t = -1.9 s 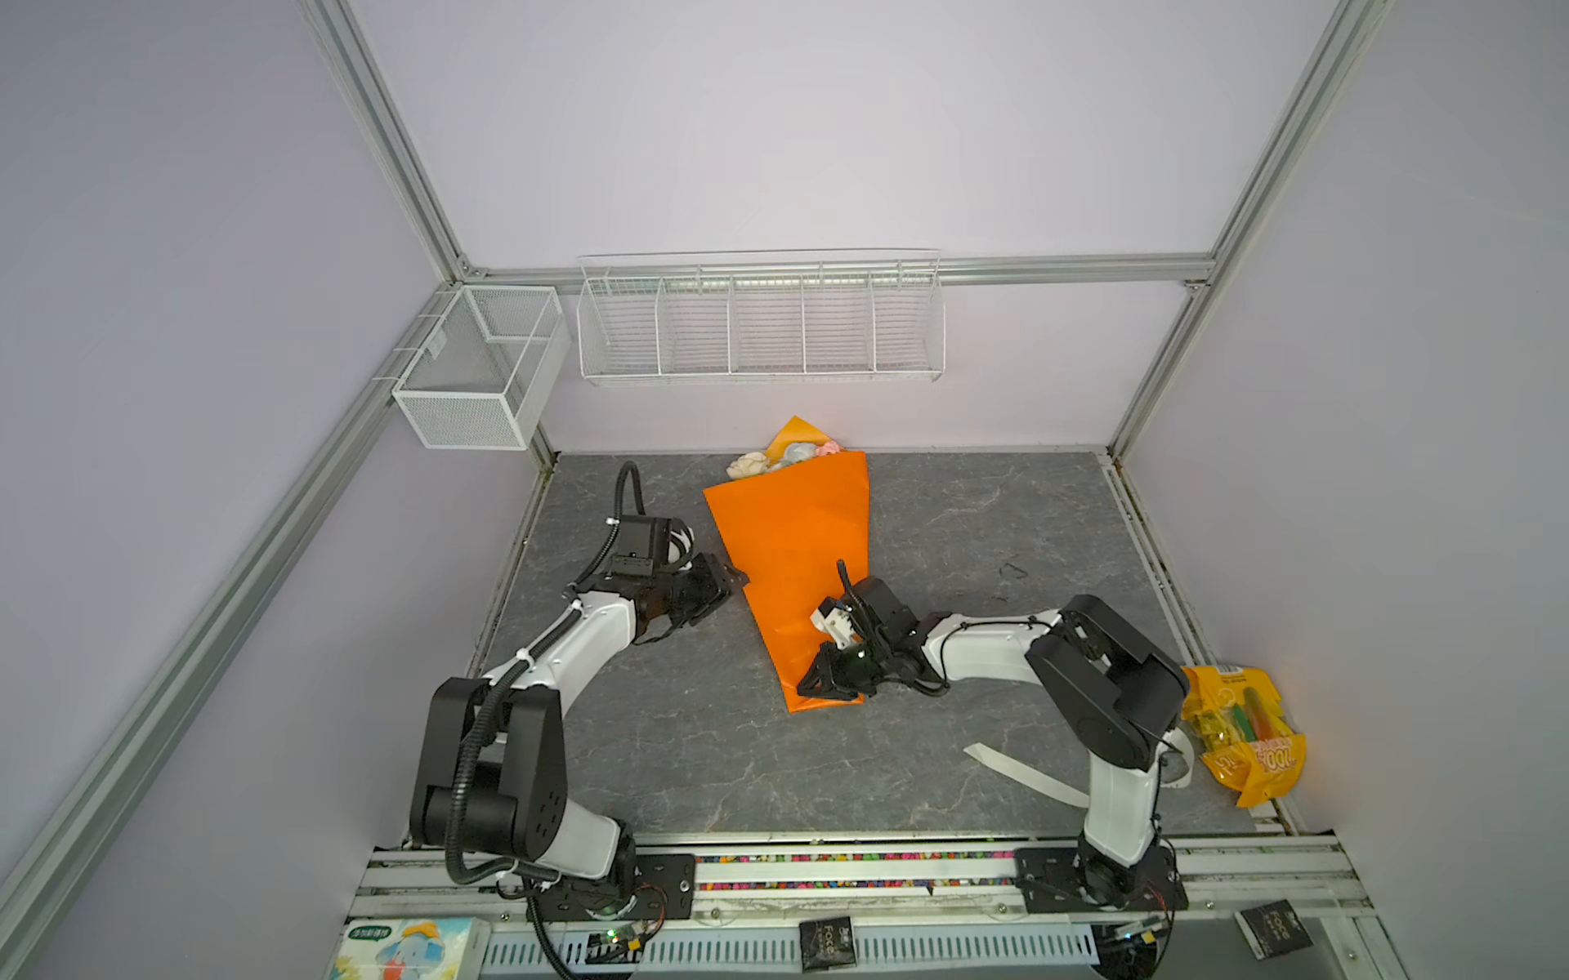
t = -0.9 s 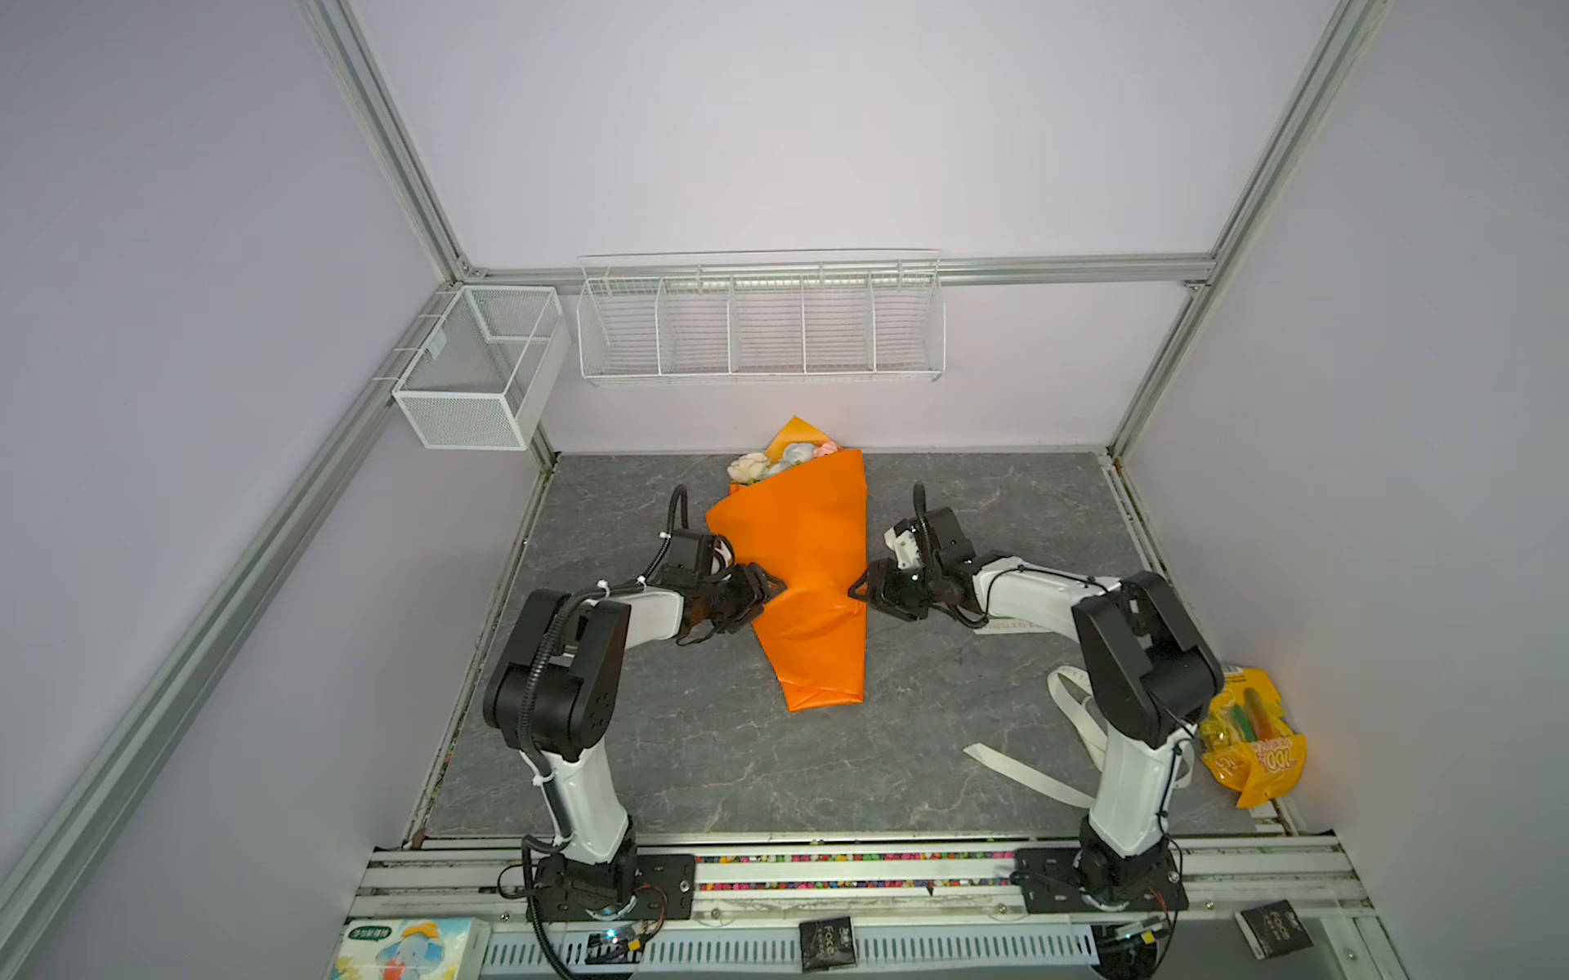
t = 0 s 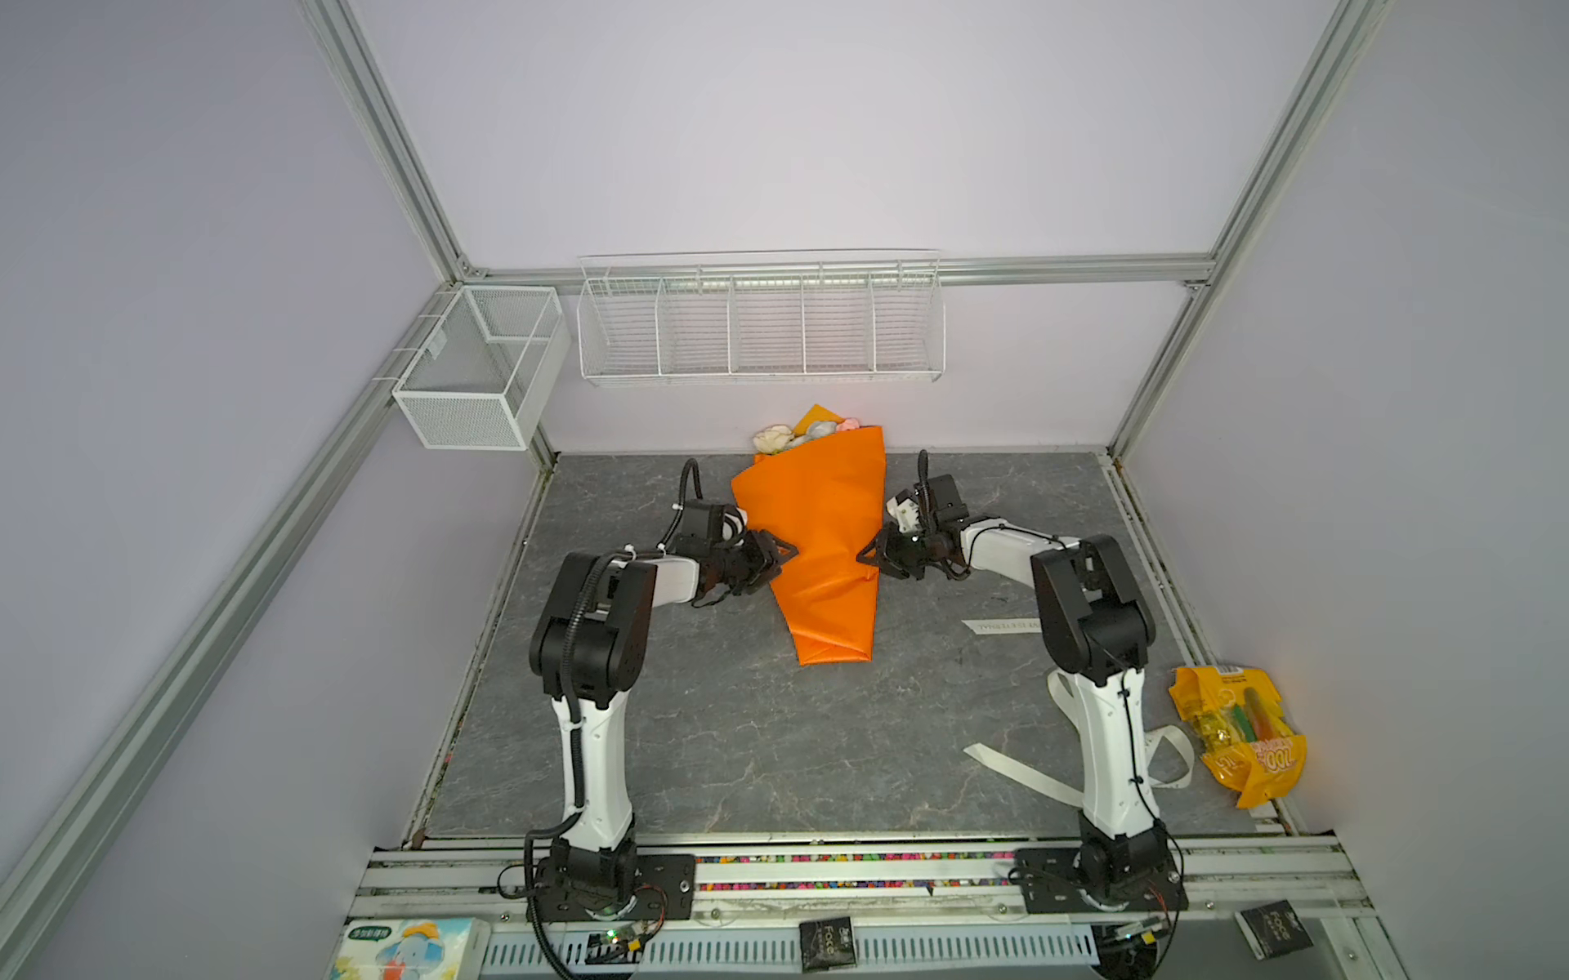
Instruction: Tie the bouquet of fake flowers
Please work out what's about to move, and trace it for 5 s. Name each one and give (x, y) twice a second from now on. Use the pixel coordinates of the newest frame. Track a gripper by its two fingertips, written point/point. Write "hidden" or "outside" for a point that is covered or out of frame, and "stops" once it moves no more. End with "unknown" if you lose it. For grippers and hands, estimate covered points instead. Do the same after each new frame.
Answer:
cream ribbon: (1084, 720) (1084, 720) (1084, 720) (1083, 719) (1081, 716) (1078, 712) (1074, 709) (1074, 708) (1070, 704) (1009, 678) (892, 695)
left gripper: (792, 556)/(797, 549) (784, 551)/(789, 542) (780, 550)/(784, 540) (785, 556)/(789, 546) (795, 567)/(798, 557) (791, 565)/(794, 555) (785, 562)/(788, 552) (782, 578)/(784, 568) (773, 580)/(776, 571) (663, 572)/(656, 541) (565, 591)/(544, 555)
right gripper: (856, 554)/(858, 561) (931, 565)/(935, 577) (1006, 597)/(1011, 612) (1059, 628)/(1064, 643) (1085, 629)/(1090, 644) (1082, 606)/(1086, 621) (1075, 579)/(1077, 594) (1057, 603)/(1062, 617) (1057, 583)/(1062, 596) (834, 529)/(839, 540) (666, 594)/(673, 604)

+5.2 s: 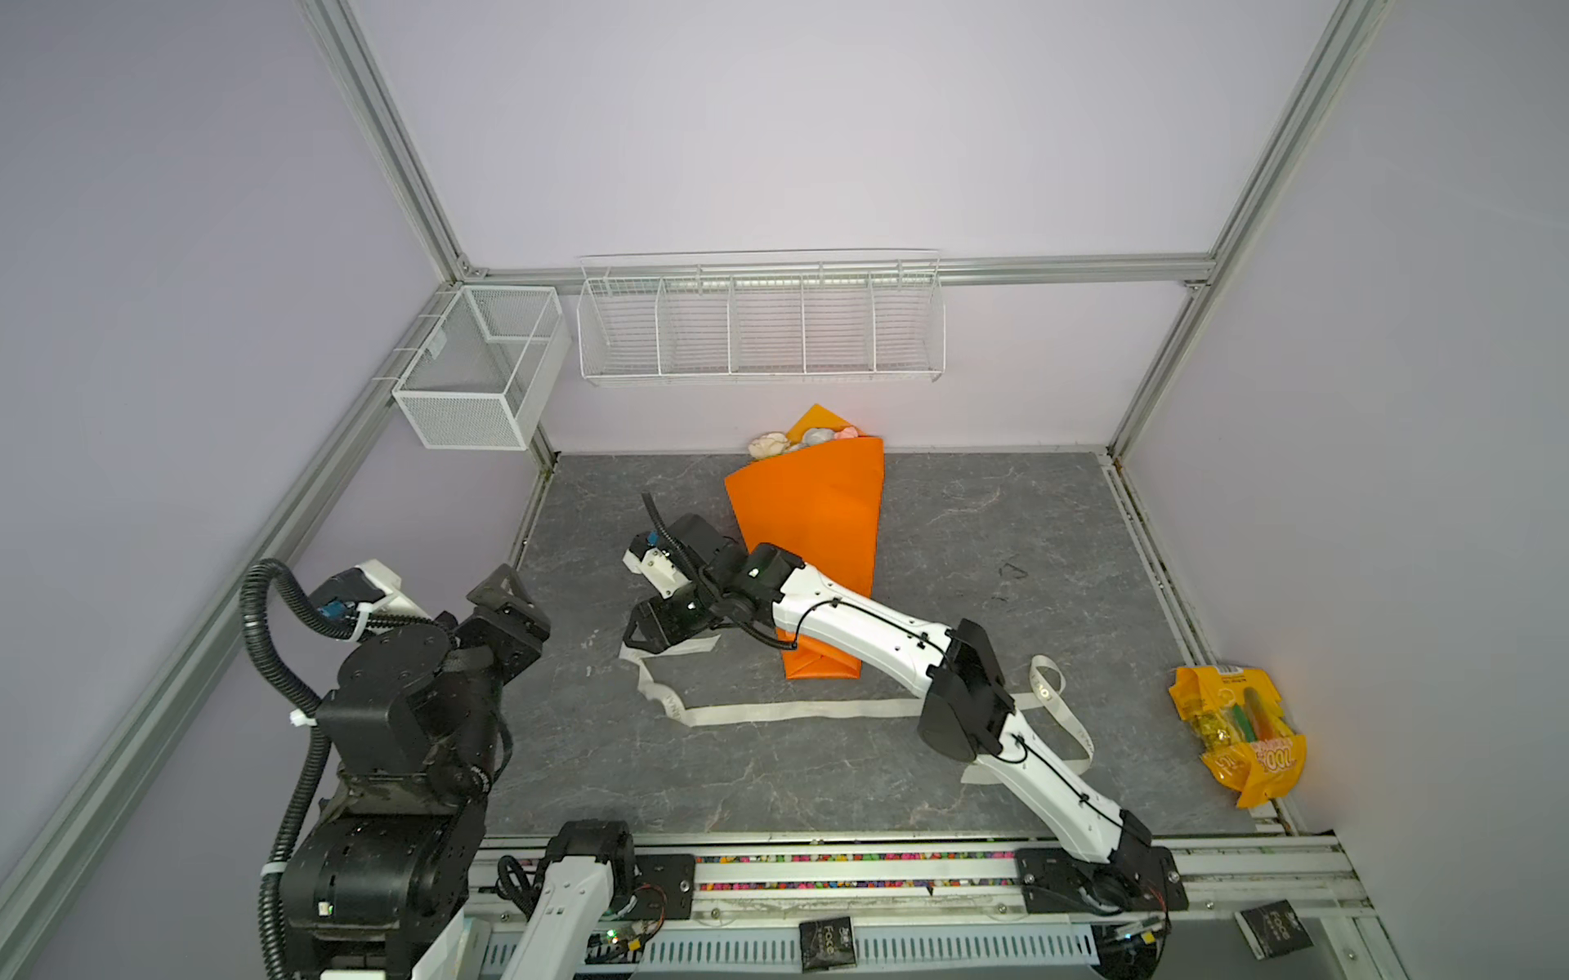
cream ribbon: (846, 708) (846, 708) (846, 708) (846, 708) (855, 697) (864, 681) stops
left gripper: (537, 603)/(510, 568) (664, 637)/(657, 622) (623, 652)/(628, 642) (623, 657)/(629, 647) (619, 650)/(626, 642) (601, 665)/(605, 658) (583, 682)/(585, 675) (644, 622)/(648, 615) (738, 545)/(743, 538) (758, 536)/(760, 529) (764, 528)/(766, 521)
right gripper: (625, 637)/(632, 647) (895, 605)/(907, 625) (1015, 669)/(1030, 681) (1020, 667)/(1035, 674) (1042, 615)/(1054, 622) (1065, 595)/(1075, 603) (1080, 595)/(1090, 602) (1005, 575)/(1014, 581) (891, 544)/(895, 551) (847, 525)/(850, 532) (827, 506)/(830, 513)

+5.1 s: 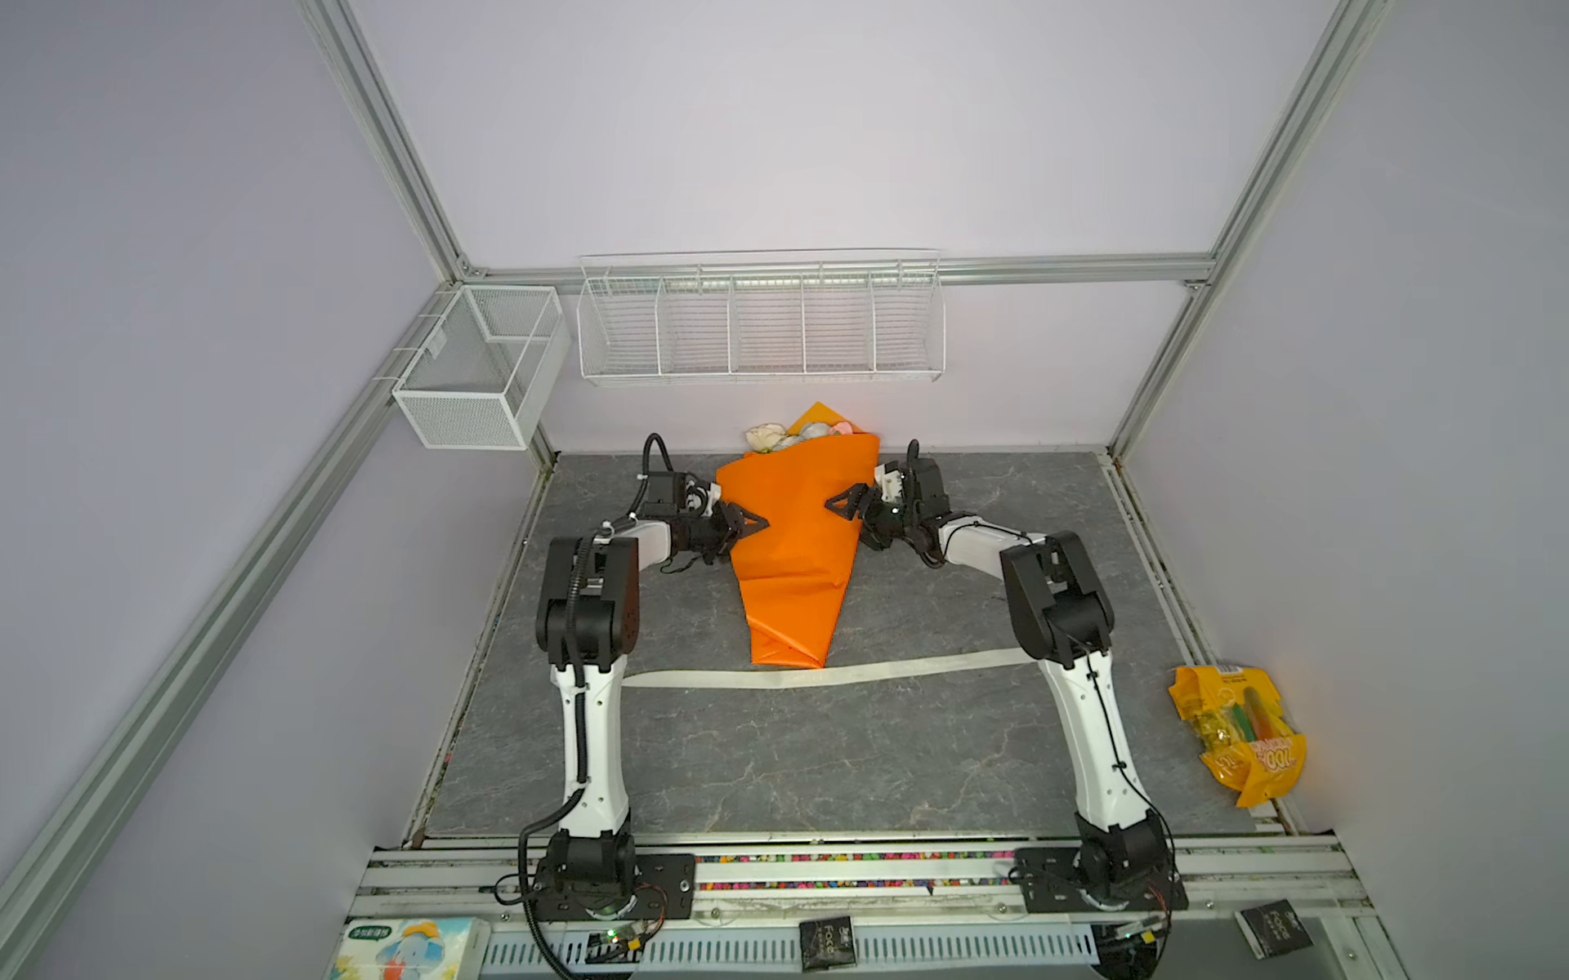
orange-wrapped flower bouquet: (797, 527) (801, 521) (810, 525) (841, 567) (858, 609) (858, 620) (856, 624) (852, 614) stops
cream ribbon: (863, 671) (863, 671) (863, 671) (863, 671) (863, 671) (863, 671) (862, 666) (860, 651) (858, 637) stops
left gripper: (765, 527)/(767, 519) (769, 520)/(771, 513) (779, 522)/(782, 515) (811, 566)/(814, 559) (826, 611)/(829, 604) (826, 623)/(829, 615) (825, 627)/(827, 620) (822, 621)/(824, 614) (819, 615)/(821, 608) (762, 620)/(761, 609) (697, 635)/(697, 620)
right gripper: (824, 502)/(826, 510) (832, 504)/(834, 511) (845, 512)/(847, 519) (874, 550)/(877, 557) (890, 591)/(892, 598) (898, 606)/(900, 613) (901, 613)/(904, 620) (899, 608)/(902, 615) (897, 603)/(900, 610) (967, 607)/(972, 618) (1027, 613)/(1035, 627)

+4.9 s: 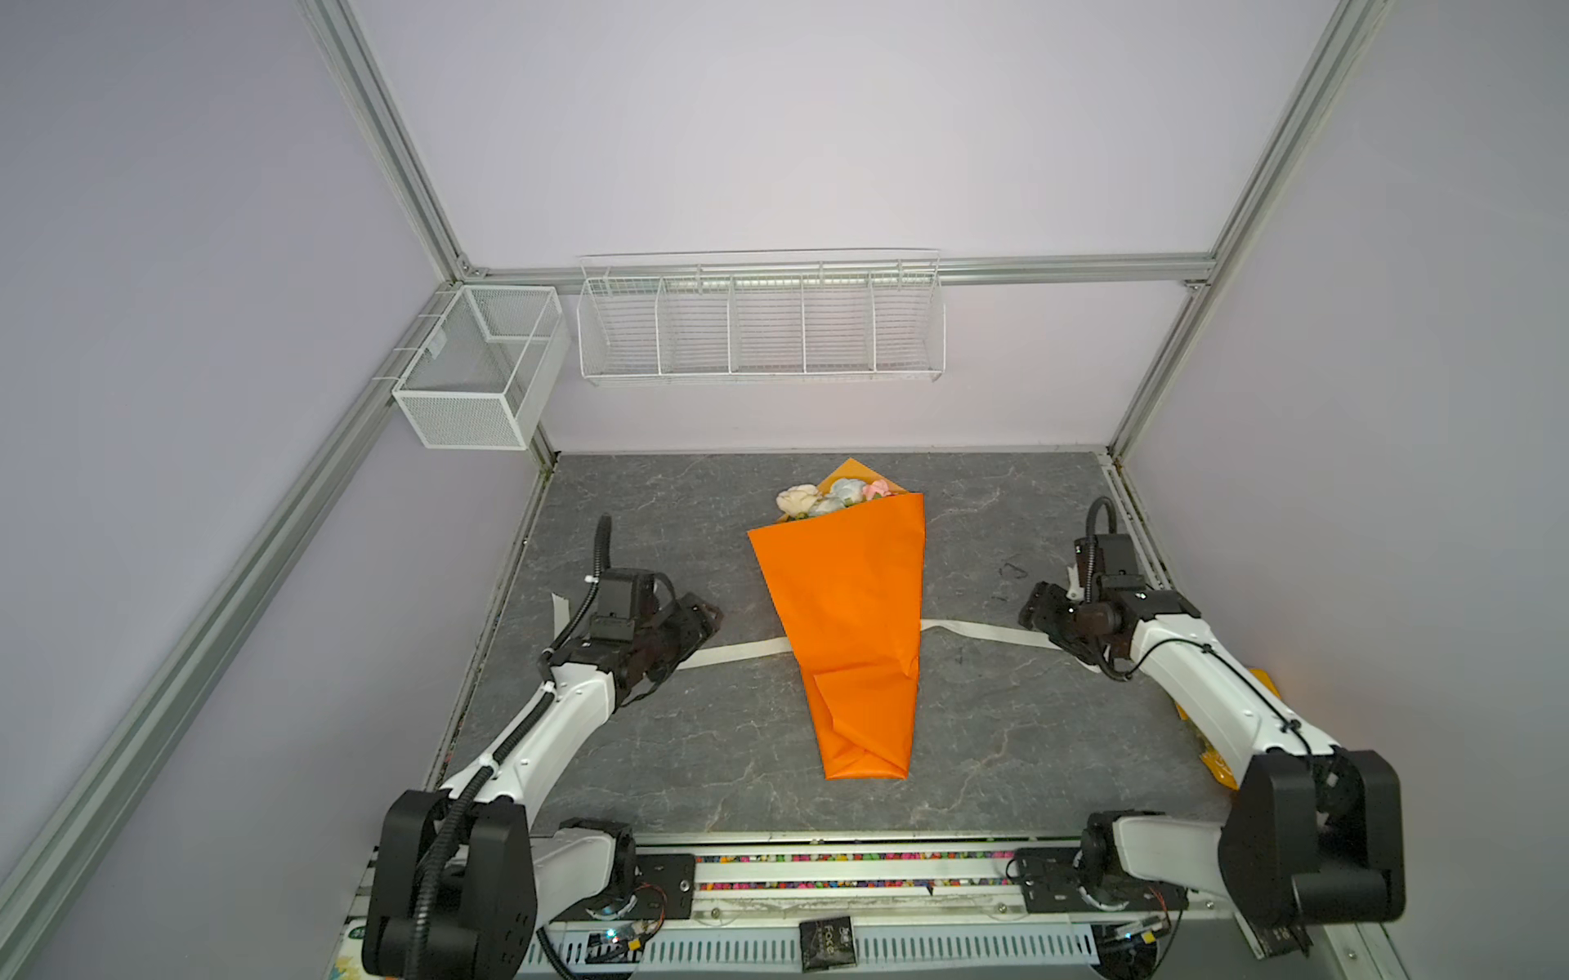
left gripper: (716, 625)/(713, 610) (623, 676)/(630, 661) (613, 659)/(618, 649) (609, 642)/(614, 634) (597, 625)/(602, 617) (591, 617)/(596, 610) (595, 618)/(600, 611) (601, 620)/(606, 612) (603, 620)/(608, 612) (610, 613)/(614, 606) (621, 602)/(624, 595)
right gripper: (1022, 610)/(1030, 625) (1044, 625)/(1054, 637) (1069, 625)/(1084, 642) (1069, 617)/(1080, 630) (1075, 601)/(1084, 610) (1068, 546)/(1074, 554) (1059, 563)/(1067, 571) (1021, 606)/(1034, 620) (989, 616)/(1003, 631) (992, 585)/(1003, 596) (1003, 531)/(1012, 540)

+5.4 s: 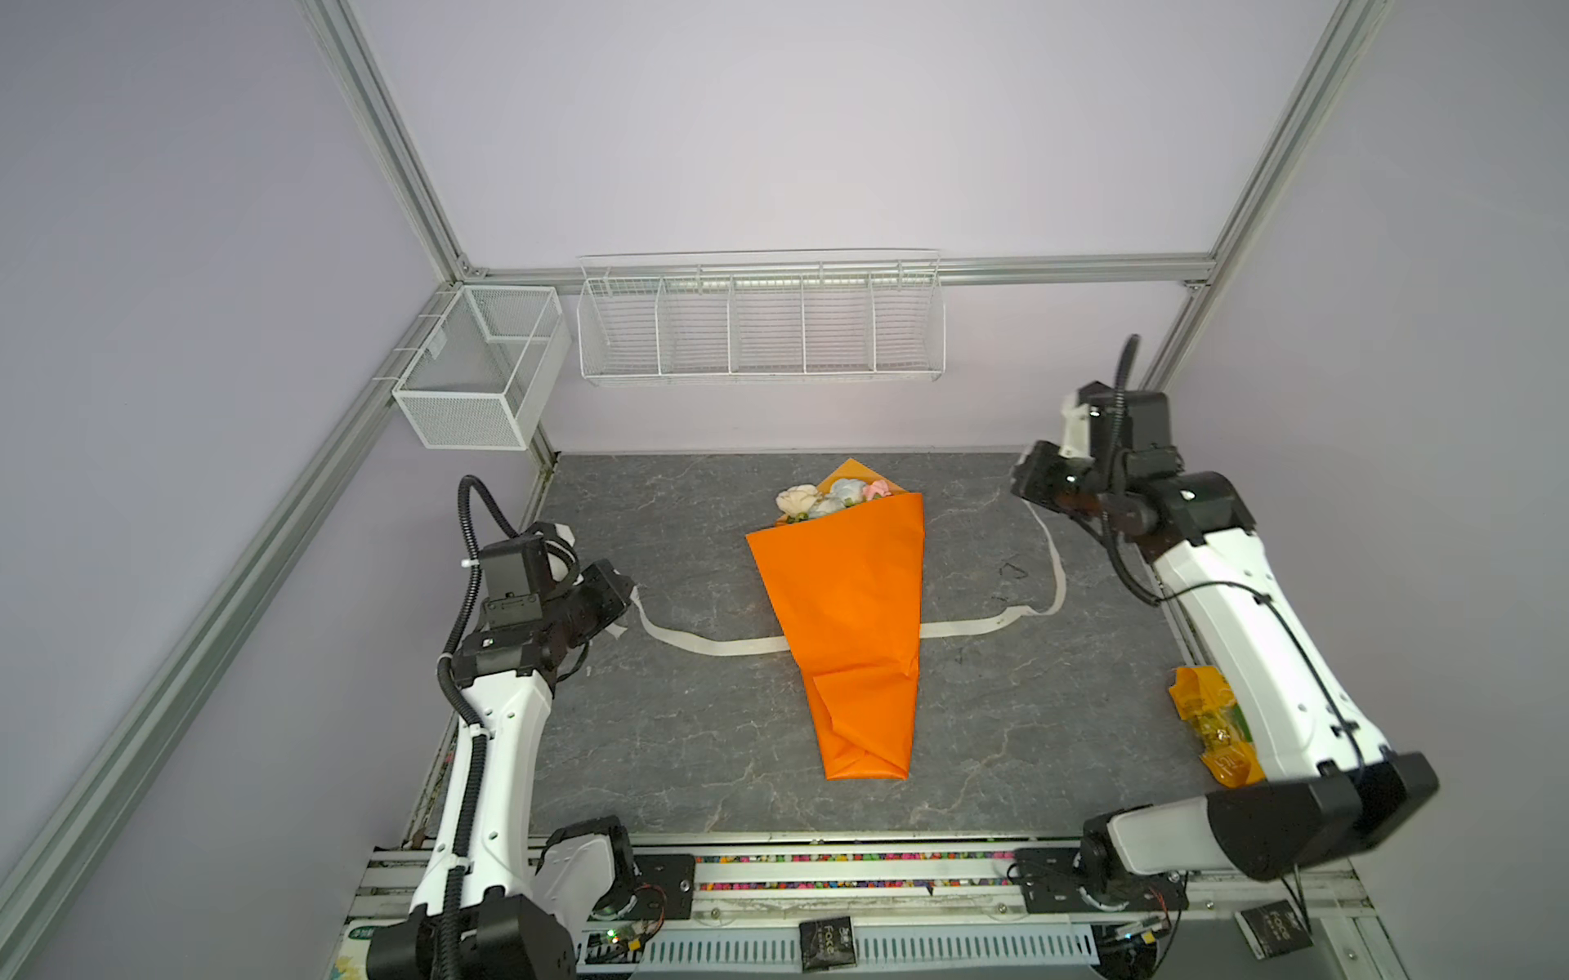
cream ribbon: (853, 635) (805, 615) (772, 633) (779, 628) stops
left gripper: (630, 593)/(632, 586) (660, 603)/(665, 595) (702, 597)/(706, 590) (789, 579)/(793, 573) (837, 580)/(844, 578) (843, 608)/(850, 604) (827, 630)/(835, 626) (809, 637)/(817, 635) stops
right gripper: (1012, 488)/(1020, 495) (760, 507)/(766, 517) (760, 559)/(766, 571) (874, 559)/(879, 571) (903, 598)/(908, 608) (901, 604)/(906, 613) (903, 605)/(908, 615) (908, 608)/(913, 617) (910, 607)/(914, 616) (903, 601)/(908, 611) (892, 595)/(897, 605)

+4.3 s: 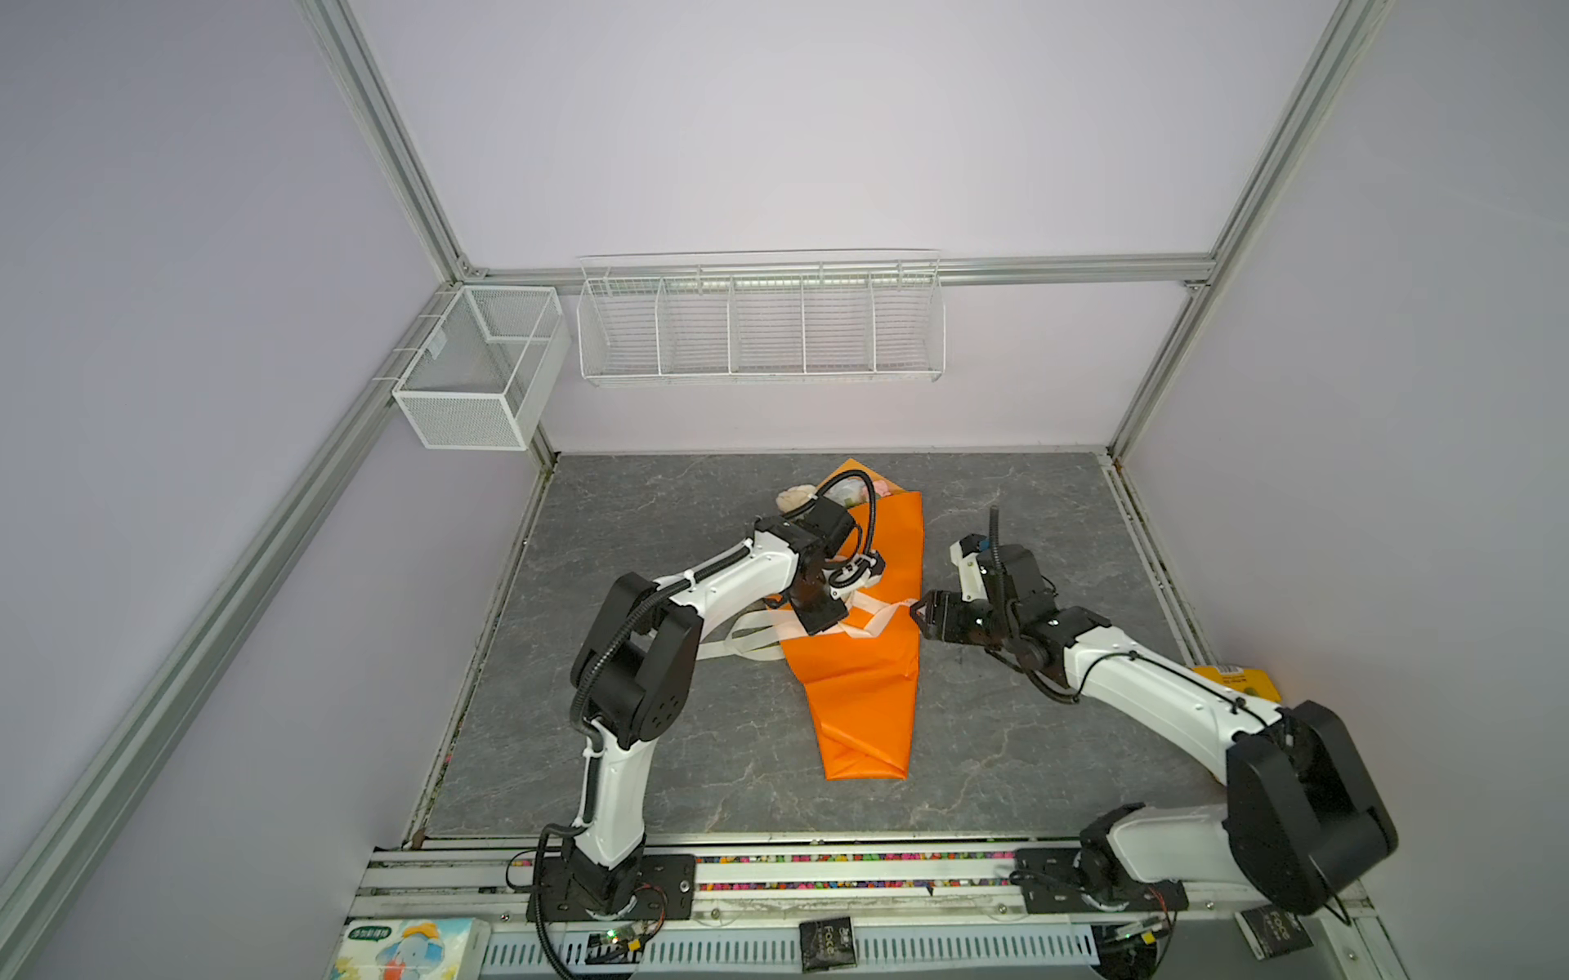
right gripper: (910, 605)/(914, 615) (892, 595)/(897, 605) (892, 595)/(897, 605) (897, 595)/(902, 605) (897, 595)/(902, 605) (895, 593)/(900, 603) (892, 590)/(897, 600) (885, 654)/(890, 664) (865, 658)/(872, 666) (855, 647)/(862, 655) (877, 637)/(884, 644)

